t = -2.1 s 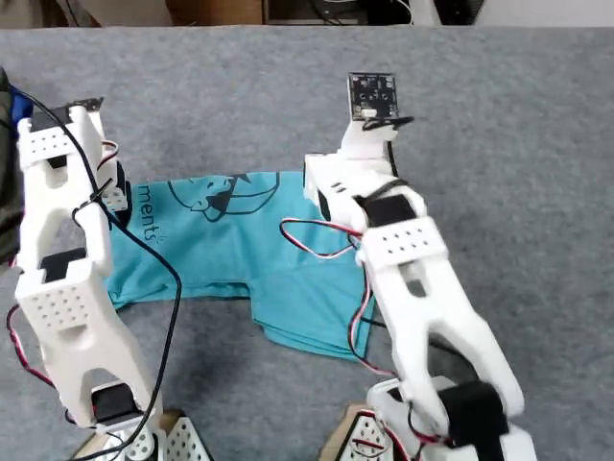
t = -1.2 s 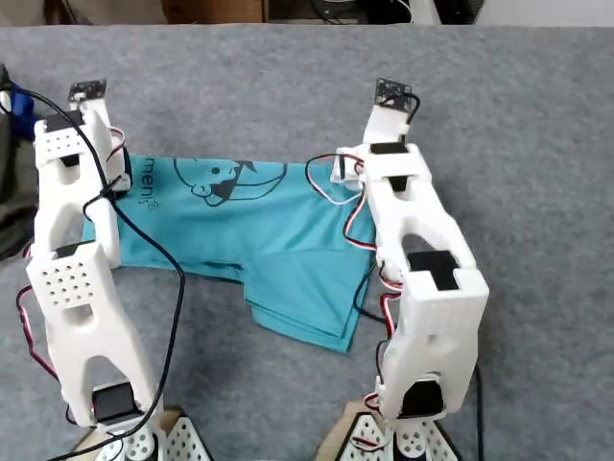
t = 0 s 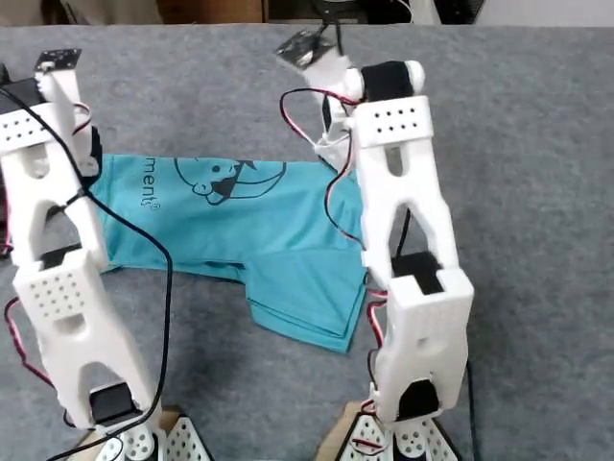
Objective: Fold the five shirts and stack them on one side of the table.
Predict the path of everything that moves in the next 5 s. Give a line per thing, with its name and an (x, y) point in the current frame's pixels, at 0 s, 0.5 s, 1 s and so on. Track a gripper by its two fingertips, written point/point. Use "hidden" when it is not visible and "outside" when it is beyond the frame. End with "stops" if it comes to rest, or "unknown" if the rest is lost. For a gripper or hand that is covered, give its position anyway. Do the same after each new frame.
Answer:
teal printed T-shirt: (245, 230) (245, 230) (245, 230) (245, 230) (245, 230) (245, 230) (244, 229) (241, 224) (236, 217) stops
left gripper: (95, 181)/(80, 186) (91, 234)/(71, 239) (88, 281)/(68, 286) (87, 302)/(70, 308) stops
right gripper: (353, 173)/(370, 163) (339, 253)/(349, 236) (321, 315)/(327, 289) (305, 337)/(311, 308) (303, 339)/(307, 316) (301, 330)/(303, 320) (301, 310)/(303, 301) (305, 258)/(308, 250) (306, 208)/(310, 200) (302, 192)/(308, 179) (299, 215)/(308, 193)

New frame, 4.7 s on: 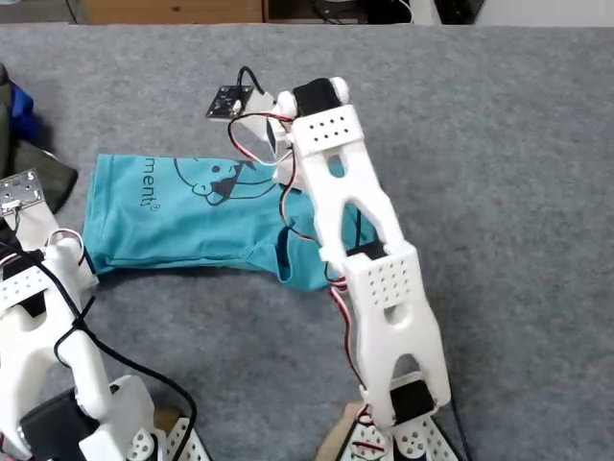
left gripper: (86, 301)/(70, 307) (86, 301)/(70, 307) (86, 301)/(70, 307) (86, 301)/(70, 307) (86, 301)/(70, 307) (86, 301)/(70, 307) (86, 301)/(70, 307) (86, 301)/(70, 307) (86, 295)/(68, 303) (82, 265)/(57, 279) (96, 227)/(63, 243)
right gripper: (299, 191)/(307, 174) (298, 230)/(309, 206) (294, 253)/(307, 227) (297, 247)/(310, 223) (301, 254)/(318, 227) (296, 272)/(310, 250) (328, 245)/(333, 236) (355, 220)/(361, 211) (362, 211)/(369, 203) (347, 202)/(357, 192) (345, 197)/(356, 187)

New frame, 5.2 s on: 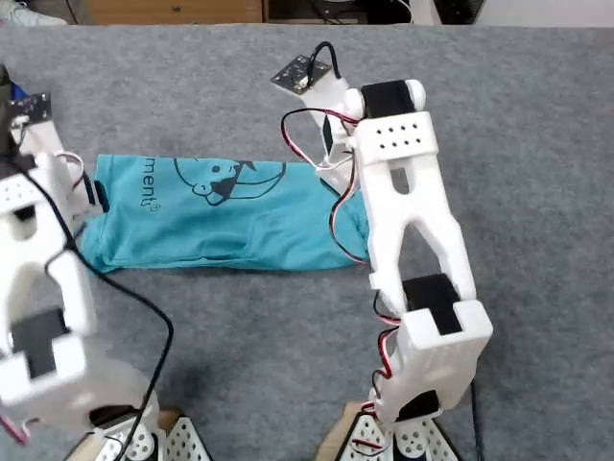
teal printed T-shirt: (232, 213) (232, 213) (232, 213) (232, 214) (231, 213) (244, 212) (268, 212) (292, 211) (299, 211) (304, 211) (307, 211)
left gripper: (106, 210)/(70, 226) (106, 210)/(75, 221) (106, 215)/(82, 222) (105, 216)/(90, 221) (105, 199)/(96, 203) (144, 185)/(135, 188) (208, 181)/(199, 181) (272, 176)/(263, 175) (326, 187)/(318, 185) (352, 198)/(344, 197) (367, 206)/(359, 205)
right gripper: (347, 196)/(358, 186) (347, 198)/(358, 188) (347, 198)/(358, 188) (347, 198)/(358, 188) (361, 193)/(373, 184) (400, 181)/(415, 175) (449, 168)/(466, 165) (499, 155)/(517, 156) (498, 155)/(516, 156) (521, 157)/(540, 159) (566, 158)/(584, 164)

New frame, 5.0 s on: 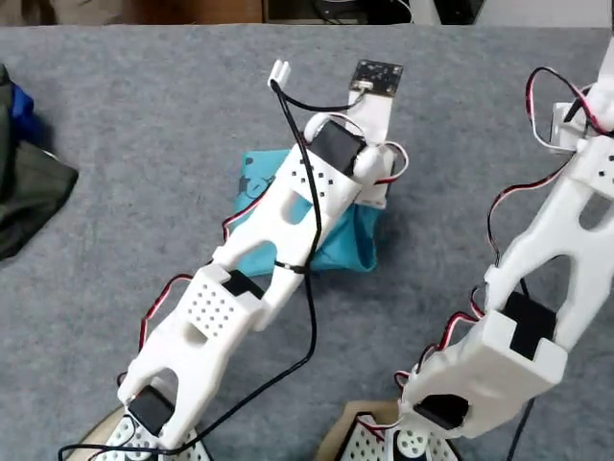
teal printed T-shirt: (307, 211) (313, 214) (314, 219) (313, 222) (307, 220) (307, 220) (307, 222) (308, 223) (309, 224) (313, 225) (317, 227)
left gripper: (367, 206)/(359, 205) (374, 211)/(366, 209) (337, 201)/(329, 200) (273, 177)/(264, 178) (249, 175)/(241, 177) (246, 176)/(237, 178) (246, 176)/(237, 178) (246, 176)/(237, 178) (246, 176)/(237, 178) (255, 163)/(231, 173) (259, 148)/(216, 167)
right gripper: (566, 158)/(584, 164) (566, 158)/(584, 164) (532, 158)/(550, 161) (476, 158)/(494, 156) (388, 180)/(405, 172) (346, 207)/(360, 197) (343, 229)/(355, 219) (358, 247)/(369, 237) (371, 265)/(381, 253) (382, 240)/(397, 229) (392, 217)/(412, 206)

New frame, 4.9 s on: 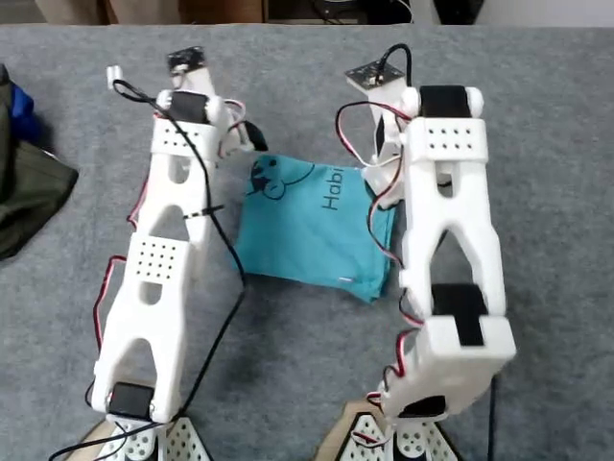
teal printed T-shirt: (317, 227) (317, 227) (317, 227) (316, 226) (316, 226) (316, 225) (322, 216) (372, 199) (475, 235) (564, 322) (587, 358)
left gripper: (266, 150)/(224, 168) (217, 142)/(181, 160) (172, 137)/(153, 151) (172, 136)/(154, 149) (177, 136)/(159, 151) stops
right gripper: (390, 209)/(409, 199) (383, 251)/(413, 237) (359, 271)/(397, 260) (344, 254)/(381, 252) (330, 244)/(365, 247) (329, 241)/(358, 246) (354, 236)/(368, 238) (410, 212)/(420, 215) (520, 253)/(528, 260) (593, 363)/(596, 372) outside

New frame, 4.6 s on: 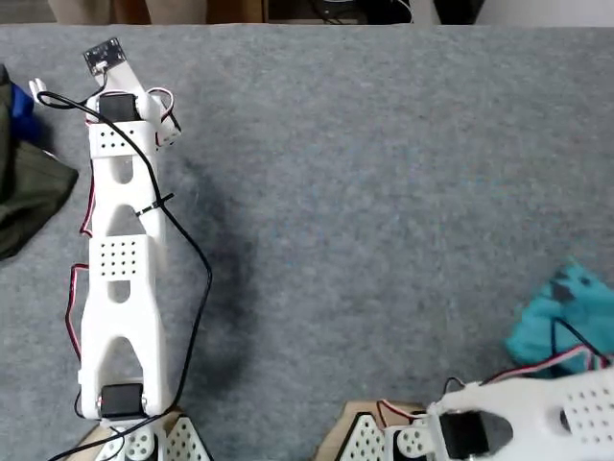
teal printed T-shirt: (580, 341) (589, 362) (598, 383) (602, 391) stops
dark olive shirt: (10, 178) (10, 178) (10, 178) (10, 178) (10, 178) (10, 178) (10, 178) (16, 180) (41, 183) (87, 189) (131, 200)
left gripper: (178, 136)/(160, 151) (178, 136)/(161, 151) (178, 136)/(161, 151) (134, 150)/(114, 166) (61, 174)/(34, 191) outside outside (45, 176)/(36, 182) (134, 176)/(124, 179) (212, 201)/(202, 202) (268, 225)/(258, 223)
right gripper: (604, 388)/(607, 398) outside outside outside (378, 158)/(410, 168) (324, 149)/(353, 155) (309, 147)/(337, 152) (310, 147)/(338, 151) (327, 144)/(354, 150) (376, 134)/(402, 144) (444, 118)/(468, 134)

